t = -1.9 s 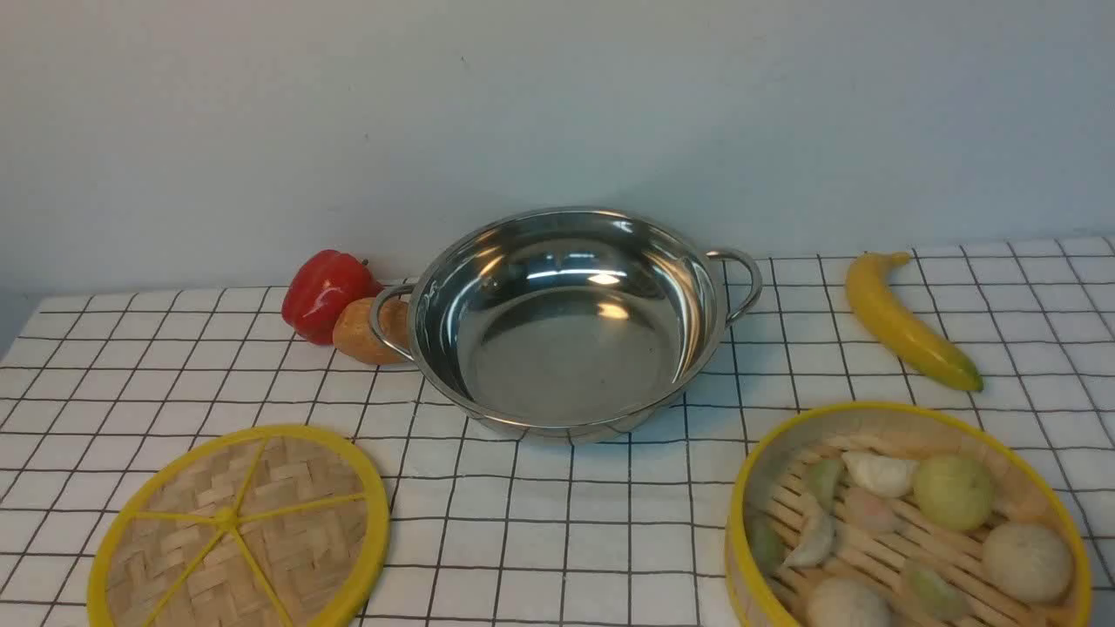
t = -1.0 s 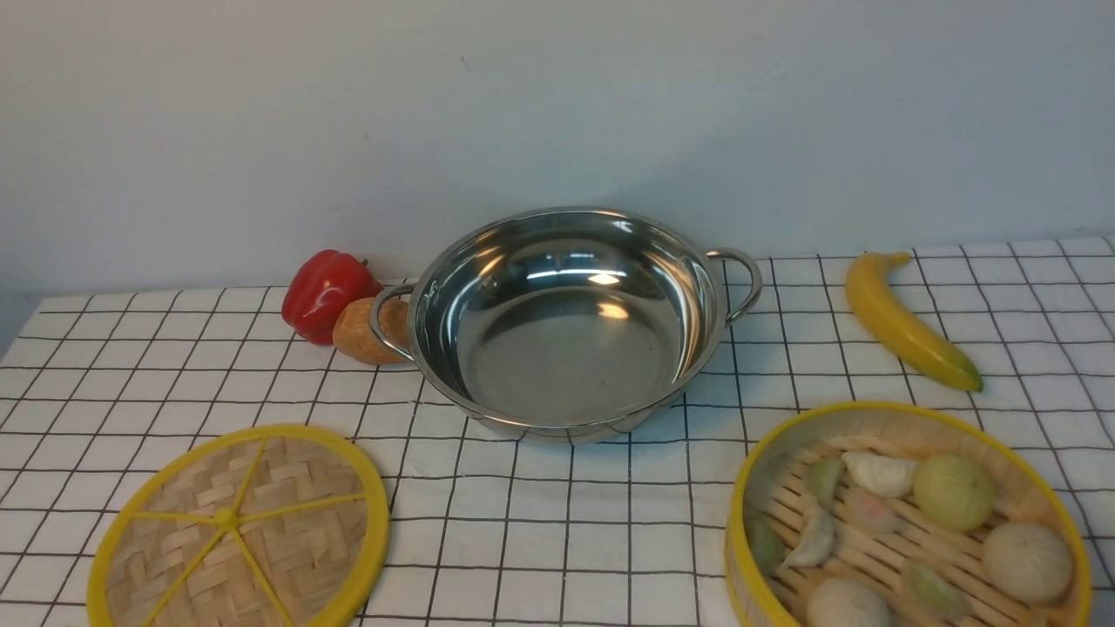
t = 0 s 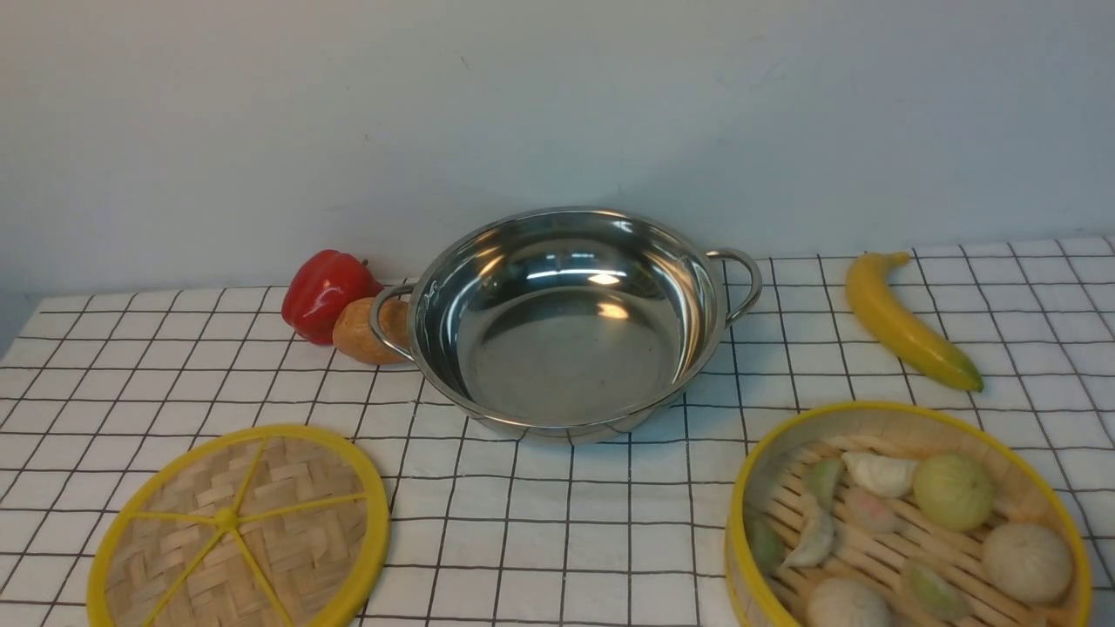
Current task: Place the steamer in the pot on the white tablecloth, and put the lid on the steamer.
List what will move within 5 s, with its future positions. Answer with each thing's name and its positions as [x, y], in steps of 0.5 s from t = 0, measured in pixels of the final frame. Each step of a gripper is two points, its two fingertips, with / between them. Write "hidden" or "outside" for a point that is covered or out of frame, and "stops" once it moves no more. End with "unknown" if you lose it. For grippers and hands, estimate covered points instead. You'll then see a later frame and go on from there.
bamboo steamer with dumplings: [908, 547] [908, 547] [908, 547] [908, 547] [908, 547] [908, 547] [908, 547] [908, 547] [903, 524] [892, 467] [864, 415]
robot's right gripper: outside outside outside outside [1112, 396]/outside [1052, 438]/[1088, 432] [1032, 470]/[1065, 462] [1018, 492]/[1050, 485] [1013, 504]/[1038, 499] [1014, 458]/[1023, 457] [969, 342]/[977, 339]

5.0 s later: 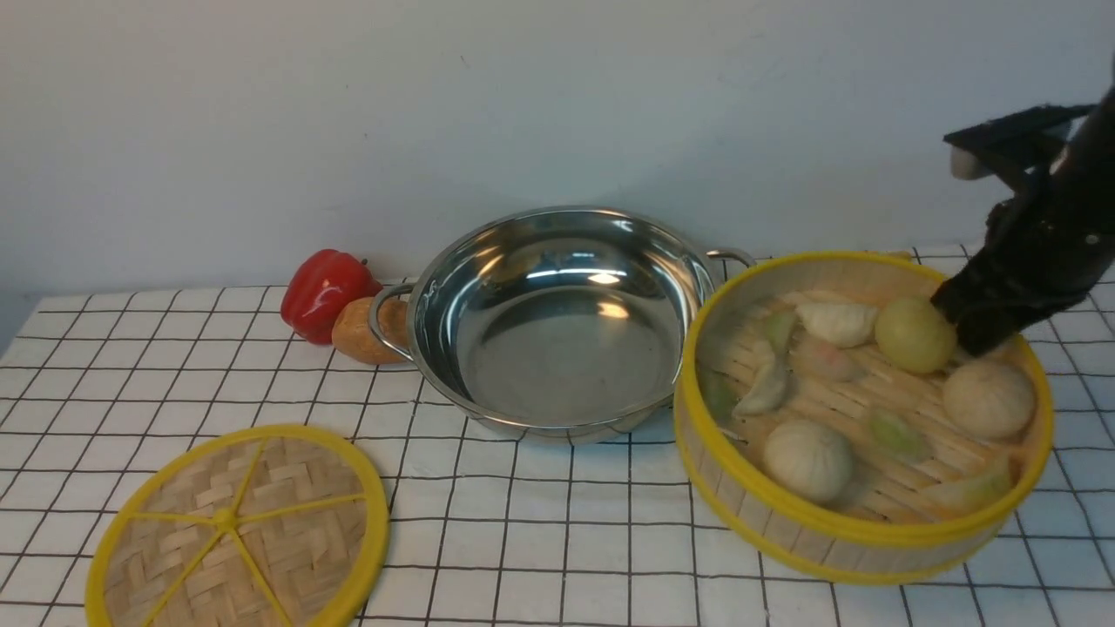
bamboo steamer with dumplings: [864, 415] [699, 293] [596, 254] [573, 286] [578, 302] [582, 319] [583, 328] stops
stainless steel pot: [566, 324] [566, 324] [566, 324] [566, 324] [572, 332] [578, 340] stops
robot's right gripper: [969, 342]/[977, 339] [803, 236]/[811, 233] [697, 202]/[705, 200] [669, 238]/[676, 235] [672, 262]/[679, 260] [674, 281]/[681, 279] [672, 280]/[679, 277] [662, 274]/[678, 268] [643, 205]/[669, 195] [699, 28]/[699, 28] outside

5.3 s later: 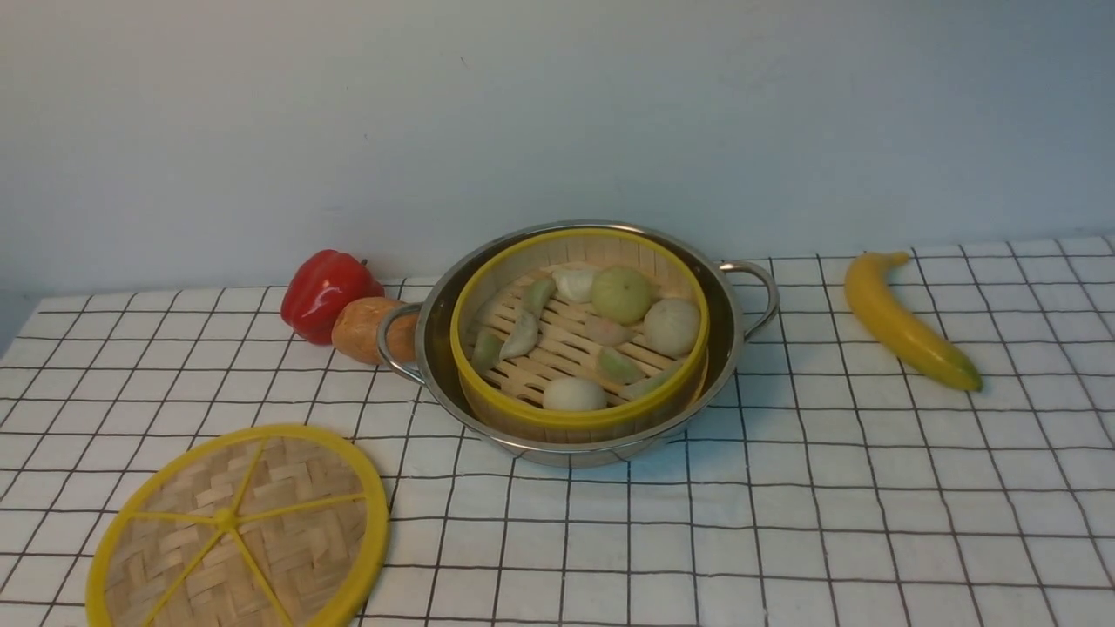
robot's left gripper: outside outside outside outside outside outside outside outside outside outside outside/[25, 567]
robot's right gripper: outside outside outside [1100, 249]/outside outside outside outside outside stops

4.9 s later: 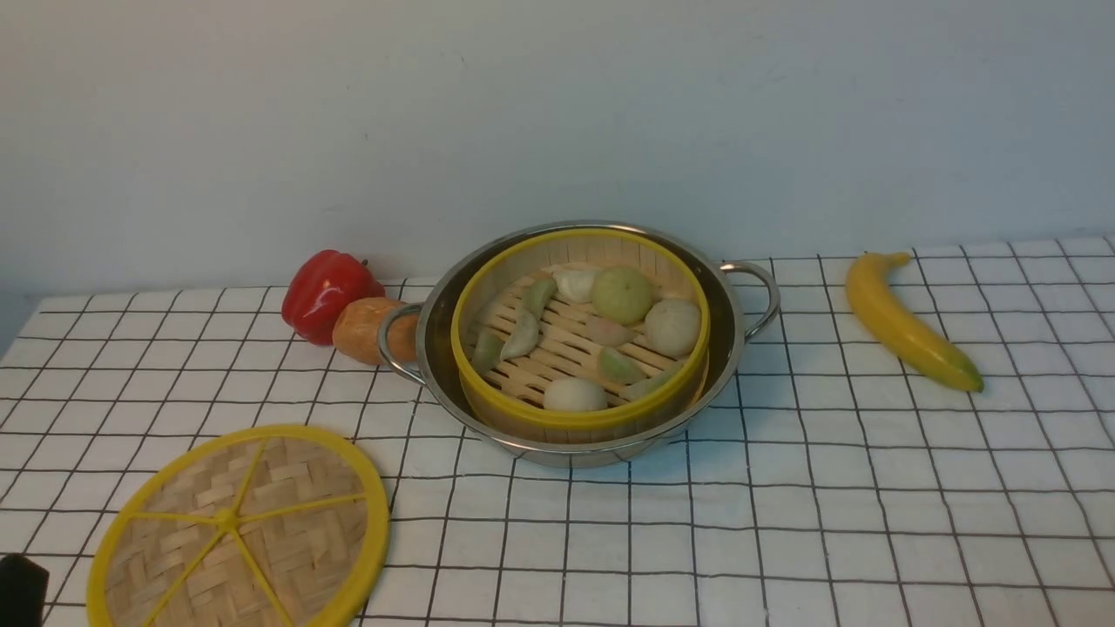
woven lid with yellow rim: [239, 536] [239, 536] [239, 536] [239, 536] [271, 501] [366, 394] [461, 287] [531, 232] [551, 278] [558, 302] [572, 305]
robot's left gripper: outside/[36, 574] outside/[35, 562] [82, 579]/[122, 594] [191, 501]/[224, 503] [217, 527]/[246, 527] [165, 443]/[181, 446] [351, 182]/[363, 190] [537, 199]/[545, 210] [540, 237]/[546, 249] [535, 263]/[540, 275] [558, 263]/[560, 276]

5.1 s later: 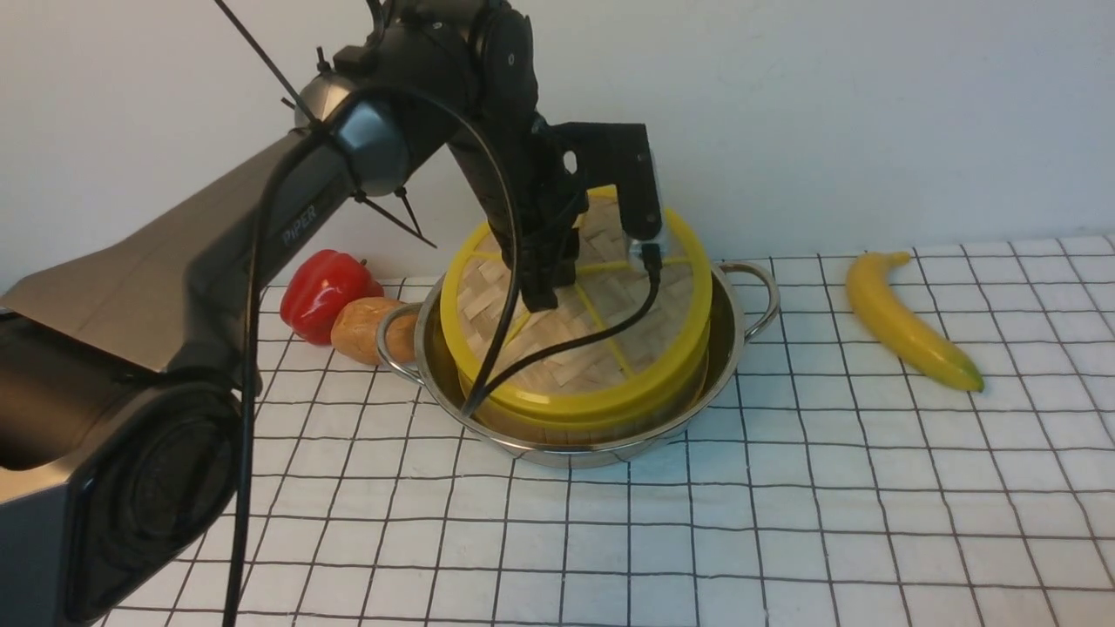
robot's left gripper: [560, 262]/[561, 275] [567, 270]/[567, 283] [575, 259]/[575, 279] [509, 123]/[554, 183] outside outside outside outside stops

